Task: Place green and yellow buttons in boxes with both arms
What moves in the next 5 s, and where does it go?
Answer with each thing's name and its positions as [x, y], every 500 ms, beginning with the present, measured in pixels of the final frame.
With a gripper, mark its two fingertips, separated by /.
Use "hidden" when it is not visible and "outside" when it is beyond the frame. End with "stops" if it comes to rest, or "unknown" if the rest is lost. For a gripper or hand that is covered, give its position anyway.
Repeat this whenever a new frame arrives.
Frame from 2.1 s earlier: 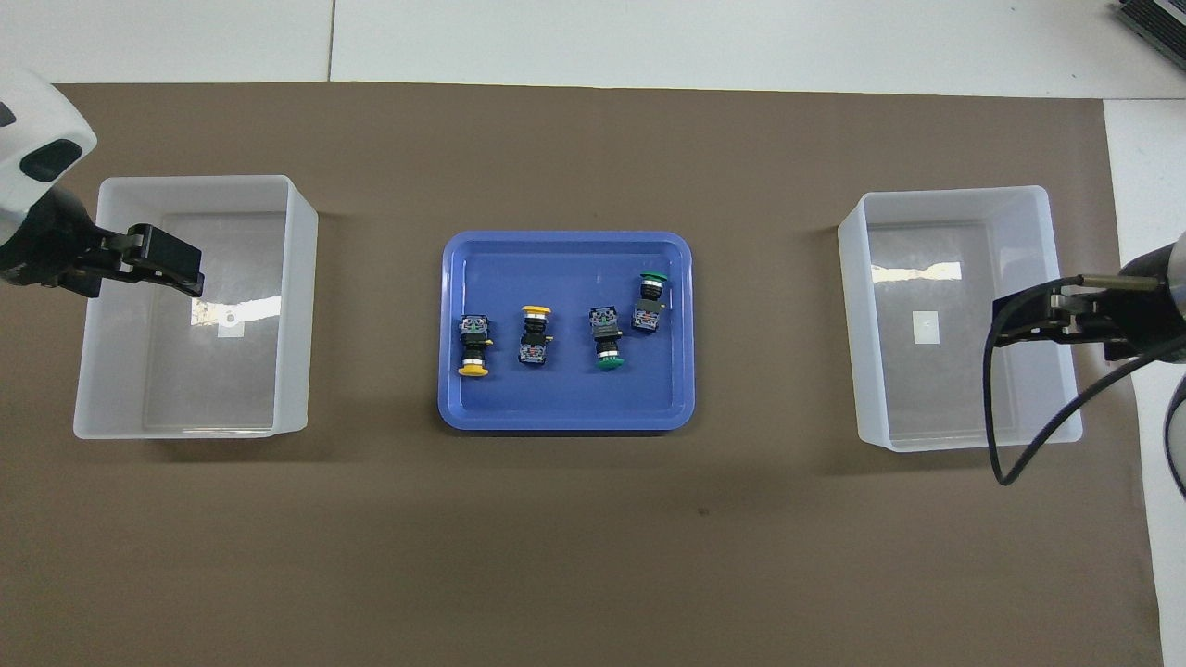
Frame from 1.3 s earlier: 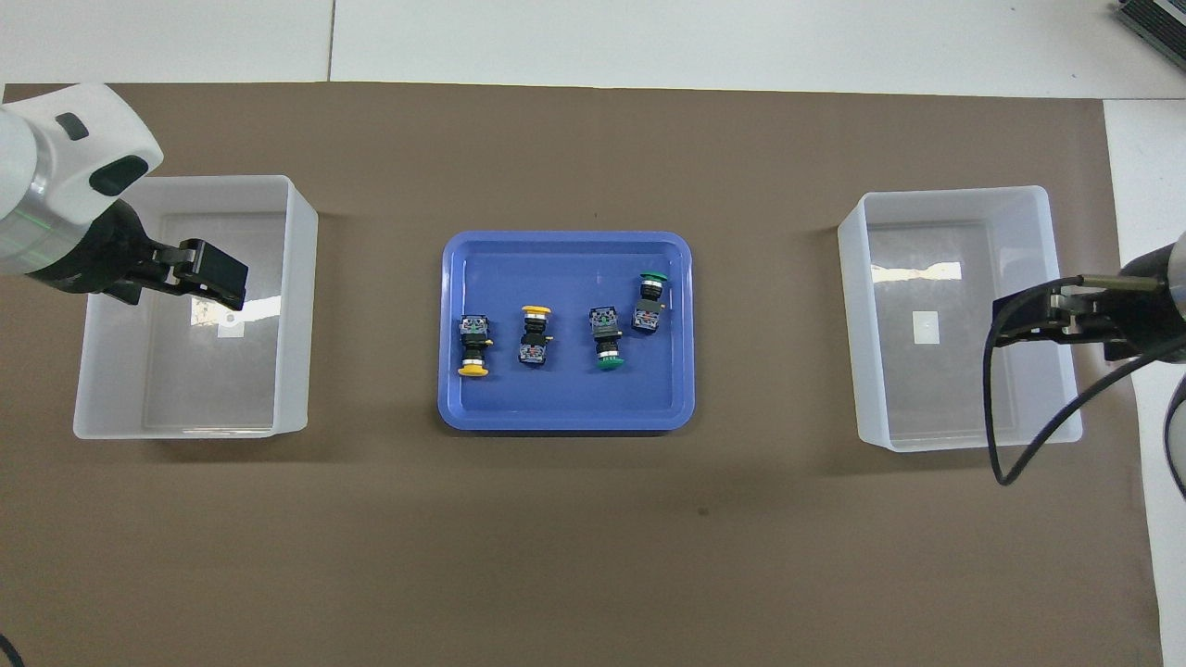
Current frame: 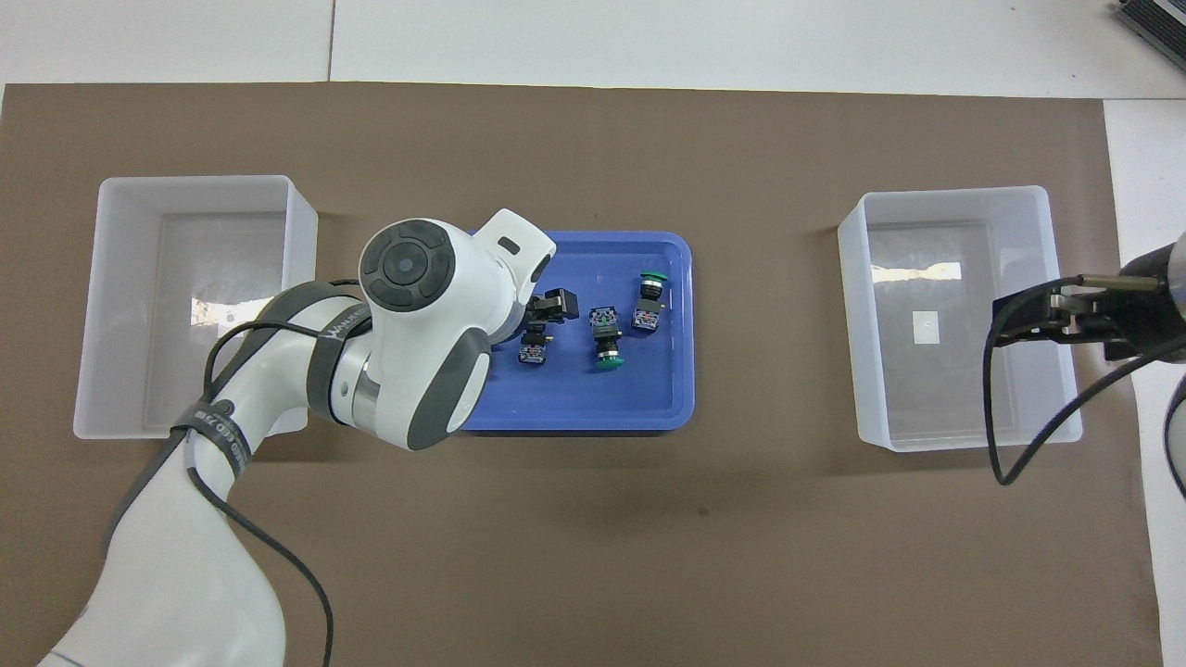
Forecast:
yellow push button: [536, 335] [536, 335] [536, 335] [534, 334] [477, 289] [315, 246] [216, 281] [249, 317] [258, 327] [259, 328] hidden
robot's left gripper: [554, 312]/[487, 323] [565, 321]/[503, 329] [552, 328]/[513, 333] [545, 328]/[518, 331] [505, 279]/[476, 284] [305, 225]/[272, 230] [232, 280]/[202, 282] [270, 322]/[242, 323] [267, 301]/[201, 302] [321, 260]/[245, 266] [511, 311]/[443, 324]

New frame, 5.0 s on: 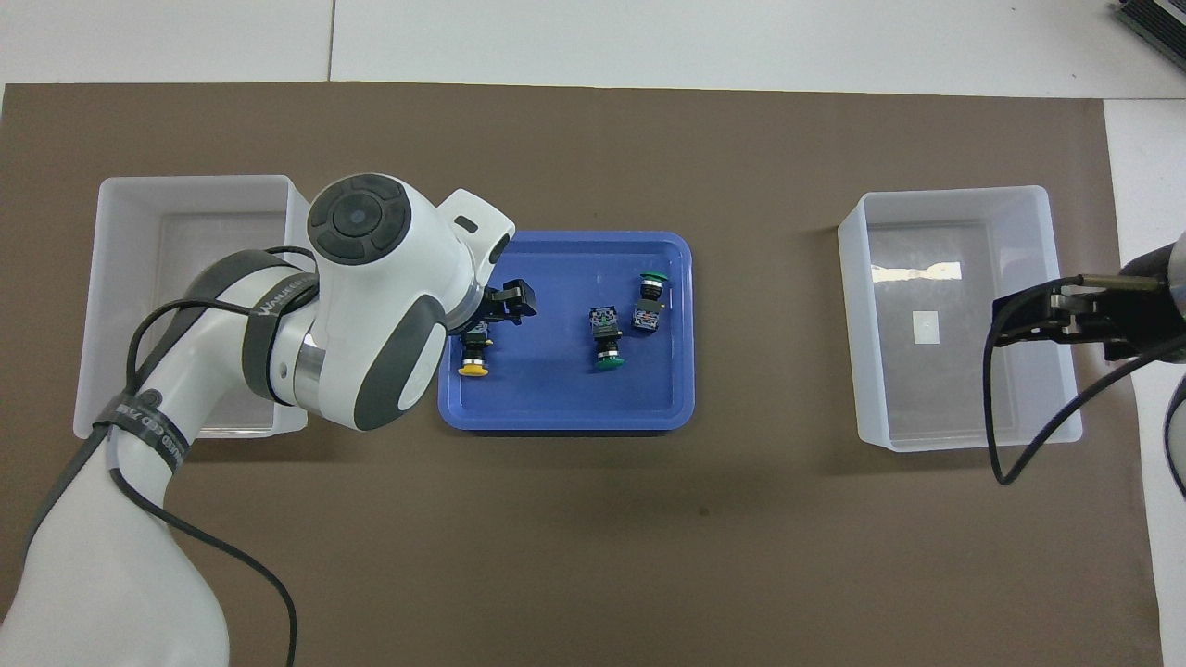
yellow push button: [474, 346] [474, 346] [474, 346] hidden hidden [430, 276] [324, 273] [189, 268] [187, 310] [198, 324] [198, 324]
robot's left gripper: [511, 312]/[443, 325] [521, 342]/[462, 352] [518, 343]/[462, 351] [515, 353]/[482, 357] [510, 350]/[484, 354] [472, 298]/[444, 305] [307, 257]/[275, 262] [172, 275]/[141, 272] [206, 327]/[178, 323] [214, 336]/[158, 326] [160, 297]/[84, 281]
robot's right gripper: [1107, 347]/[1001, 334] [1107, 347]/[1001, 334] [1107, 347]/[1001, 334] [1107, 347]/[1001, 334] [1107, 347]/[1001, 334] [1107, 347]/[1001, 334] [1052, 314]/[950, 306] [878, 285]/[791, 281] [706, 283]/[628, 278] [637, 309]/[567, 308] [630, 312]/[563, 312]

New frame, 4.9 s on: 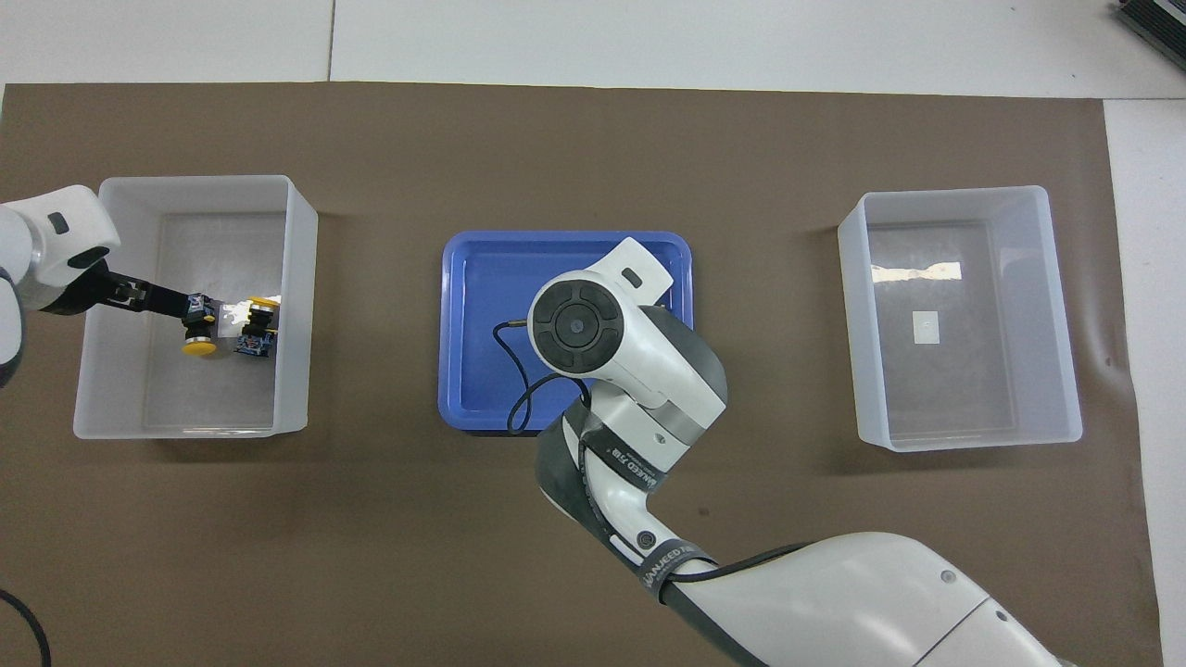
green push button: hidden hidden hidden hidden hidden [908, 271] [960, 291] [975, 305] [967, 307] [952, 306] [952, 306]
robot's left gripper: [178, 306]/[106, 291] [136, 288]/[47, 272] [131, 304]/[23, 288] [136, 301]/[26, 287] [136, 300]/[31, 291] [144, 299]/[39, 294] [141, 298]/[36, 294] [144, 311]/[39, 308] stops
robot's right gripper: [632, 313]/[565, 313] [635, 319]/[570, 319] [622, 323]/[583, 323] [613, 319]/[586, 320] [679, 282]/[647, 280] [843, 248]/[807, 244] [983, 271]/[949, 269] [1003, 286]/[972, 287] [986, 287]/[958, 288] [984, 284]/[935, 287] [1009, 248]/[936, 251]

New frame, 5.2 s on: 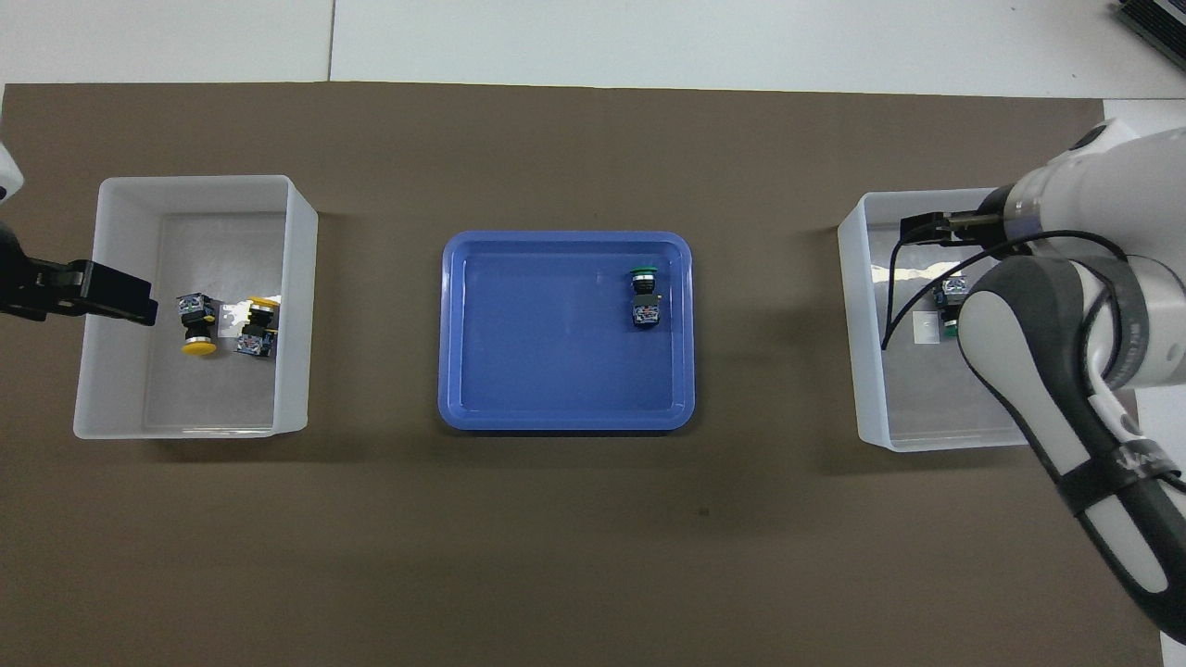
green push button: [645, 298] [645, 298] [645, 298] hidden hidden hidden hidden hidden [946, 299] [930, 304] [914, 308]
robot's right gripper: [985, 234]/[909, 234] [796, 224]/[721, 217] [688, 236]/[619, 236] [674, 265]/[608, 265] [664, 289]/[610, 291] [652, 284]/[624, 284] [774, 249]/[742, 249] [928, 262]/[894, 263] [960, 302]/[930, 304] [944, 298]/[916, 299] [933, 302]/[897, 303]

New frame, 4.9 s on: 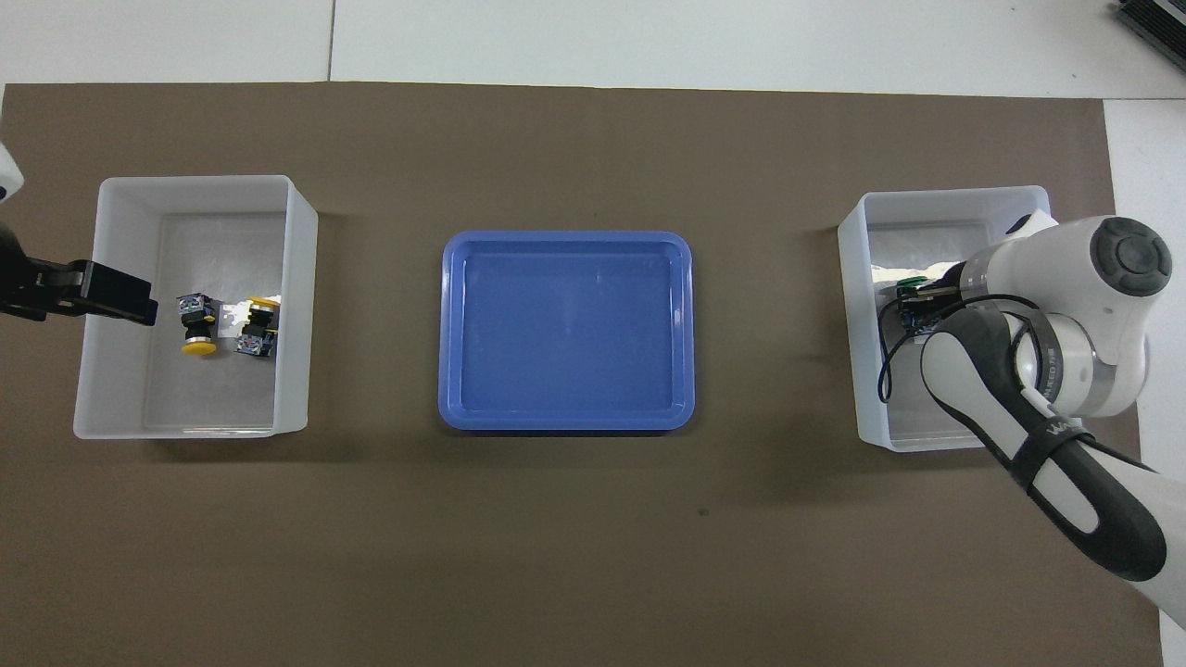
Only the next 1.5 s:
robot's right gripper: [929, 302]/[901, 303] [965, 282]/[900, 284] [1037, 267]/[955, 267] [1106, 256]/[1006, 253]

